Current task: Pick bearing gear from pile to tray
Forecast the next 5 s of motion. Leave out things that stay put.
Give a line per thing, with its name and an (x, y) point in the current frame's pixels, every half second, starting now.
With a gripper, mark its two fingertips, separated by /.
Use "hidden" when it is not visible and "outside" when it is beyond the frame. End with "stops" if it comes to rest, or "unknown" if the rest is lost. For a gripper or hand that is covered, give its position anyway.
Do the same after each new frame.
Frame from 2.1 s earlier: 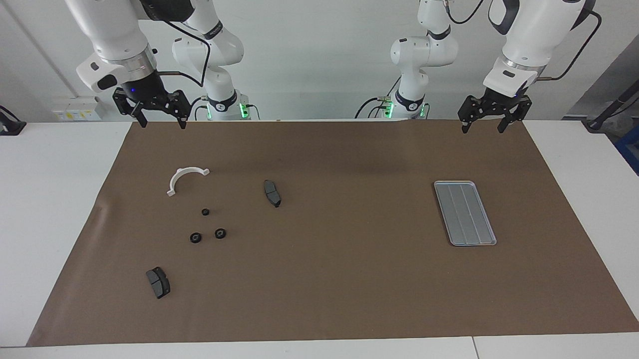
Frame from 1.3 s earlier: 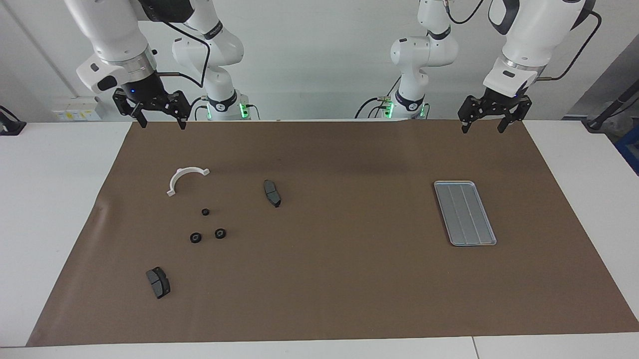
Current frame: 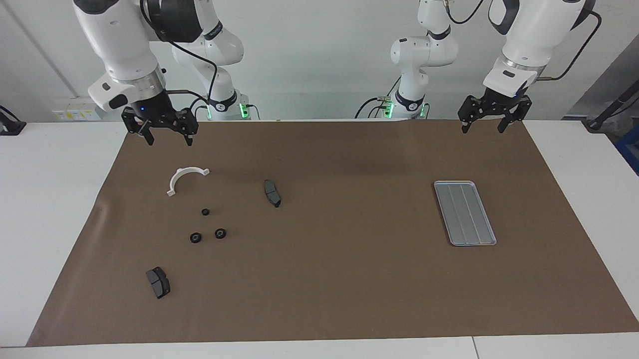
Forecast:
robot's right gripper: (154, 143)/(190, 144) (176, 176)/(211, 174) (197, 213)/(229, 210) (203, 222)/(232, 218) (205, 229)/(234, 226) (206, 230)/(234, 227) (209, 231)/(233, 228) (210, 231)/(231, 229) (210, 235)/(231, 233) (211, 236)/(231, 235) (216, 238)/(227, 236)

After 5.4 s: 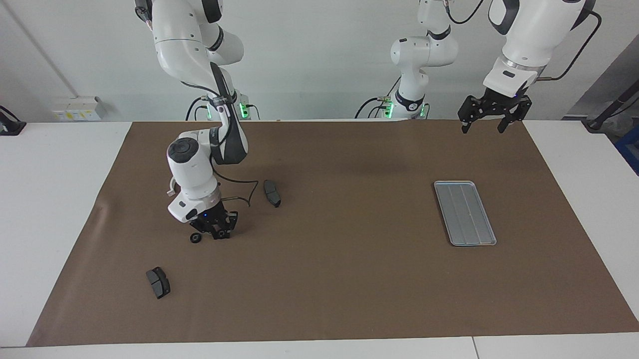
black bearing gear: (221, 233) (228, 227) (242, 222) (317, 204) (332, 206) stops
robot's left gripper: (466, 131)/(500, 130) (466, 131)/(500, 130) (466, 131)/(500, 130) (465, 131)/(498, 131) (449, 130)/(482, 129) (410, 133)/(442, 137) (373, 175)/(403, 180) (333, 201)/(362, 202) (320, 204)/(348, 207) (323, 210)/(347, 211) (322, 208)/(343, 209)
robot's right gripper: (216, 237)/(227, 237) (226, 227)/(238, 227) (276, 212)/(287, 212) (317, 207)/(328, 207) (328, 209)/(338, 209) (322, 208)/(342, 209) (293, 212)/(321, 214) (220, 227)/(252, 226) (182, 234)/(213, 229) (177, 236)/(207, 230) (184, 235)/(205, 231)

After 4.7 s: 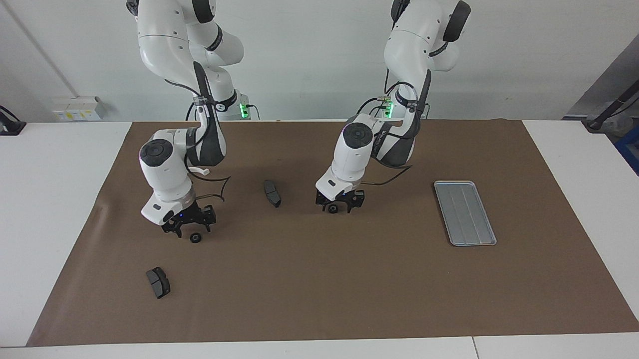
black bearing gear: (196, 237) (196, 237) (196, 237) (196, 237) (196, 237) (196, 237) (196, 236) (202, 234) (207, 234) stops
robot's left gripper: (324, 210)/(346, 211) (321, 206)/(342, 208) (321, 205)/(341, 206) (321, 204)/(338, 205) (320, 199)/(335, 200) (320, 198)/(334, 198) (322, 200)/(337, 200) (320, 204)/(335, 204) (323, 207)/(338, 206) stops
robot's right gripper: (180, 235)/(208, 230) (185, 236)/(206, 232) (186, 236)/(203, 232) (186, 236)/(203, 233) (191, 235)/(201, 233) (192, 235)/(201, 234) (193, 232)/(202, 231) (200, 231)/(210, 230) stops

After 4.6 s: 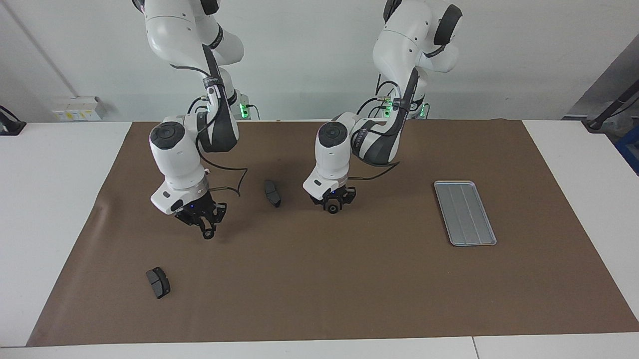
black bearing gear: (332, 208) (332, 208) (332, 208) (355, 218) (397, 231) (438, 235) (470, 233) (466, 230) stops
black bearing gear: (209, 233) (209, 233) (209, 233) (212, 233) (230, 228) (270, 217) (318, 203) (324, 206) stops
robot's left gripper: (324, 209)/(340, 209) (326, 212)/(341, 211) (328, 212)/(338, 212) (342, 220)/(352, 219) (405, 237)/(416, 237) (459, 236)/(470, 238) (464, 231)/(475, 232) (462, 228)/(473, 230) (453, 225)/(473, 228) (395, 223)/(414, 223) (350, 214)/(368, 213)
robot's right gripper: (204, 230)/(213, 229) (204, 230)/(213, 229) (204, 230)/(214, 229) (204, 230)/(214, 229) (229, 224)/(238, 223) (292, 205)/(300, 205) (323, 201)/(331, 202) (315, 201)/(336, 203) (265, 206)/(294, 209) (208, 219)/(238, 218) (186, 219)/(216, 213)

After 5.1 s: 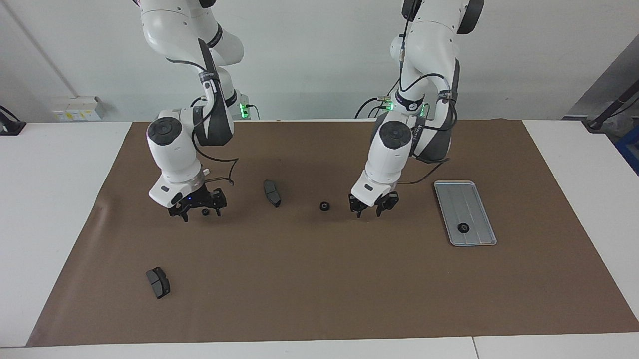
black bearing gear: (324, 206) (324, 206) (324, 206) (324, 206) (324, 206) (324, 206) (325, 206) (326, 207) (372, 223) (440, 222) (461, 218)
small black bearing gear: (205, 211) (205, 211) (205, 211) (205, 211) (205, 211) (204, 212) (202, 212) (209, 209) (237, 204) (291, 197) (323, 198)
robot's left gripper: (342, 212)/(360, 211) (325, 208)/(342, 208) (318, 206)/(335, 206) (316, 205)/(333, 205) (315, 205)/(331, 205) (316, 205)/(329, 205) (318, 205)/(327, 205) (327, 210)/(338, 209) (392, 225)/(403, 225) (452, 218)/(463, 219) (460, 216)/(470, 218)
robot's right gripper: (186, 217)/(215, 211) (194, 215)/(215, 210) (195, 214)/(211, 210) (196, 211)/(212, 208) (202, 210)/(207, 209) (202, 210)/(207, 209) (200, 209)/(204, 208) (217, 204)/(222, 204) (250, 198)/(255, 198) (305, 193)/(310, 194) (325, 196)/(329, 196)

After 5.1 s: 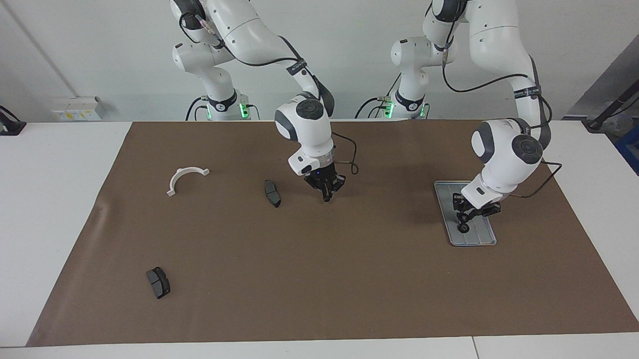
robot's left gripper: (459, 215)/(470, 218) (468, 211)/(478, 213) (467, 209)/(481, 213) (442, 210)/(460, 214) (386, 206)/(403, 206) (341, 206)/(357, 205) (324, 208)/(340, 207) (320, 205)/(335, 204) (319, 204)/(334, 203) (318, 202)/(331, 201) (322, 202)/(328, 202)
robot's right gripper: (326, 196)/(330, 197) (318, 196)/(336, 199) (275, 202)/(303, 206) (233, 198)/(264, 202) (205, 180)/(239, 184) (162, 155)/(197, 158) (133, 133)/(171, 135) (136, 131)/(173, 133) (139, 128)/(175, 130) stops

